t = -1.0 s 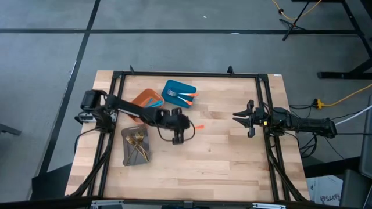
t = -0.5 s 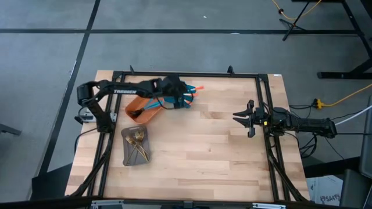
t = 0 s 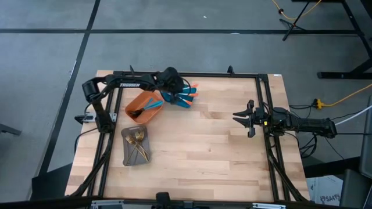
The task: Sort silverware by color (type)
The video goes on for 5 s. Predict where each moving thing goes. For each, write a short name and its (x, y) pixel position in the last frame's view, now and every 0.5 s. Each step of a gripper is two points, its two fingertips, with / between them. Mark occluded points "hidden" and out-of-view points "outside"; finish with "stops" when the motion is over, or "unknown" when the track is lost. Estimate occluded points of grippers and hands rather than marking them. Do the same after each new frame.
robot's left gripper: (182, 89)/(183, 90) (181, 92)/(181, 92) (180, 90)/(180, 92) (181, 92)/(182, 92) (181, 94)/(181, 94) (181, 118)/(181, 118) (167, 113)/(167, 113) (154, 115)/(154, 115) (147, 114)/(147, 114) (145, 111)/(145, 111) (145, 109)/(145, 109)

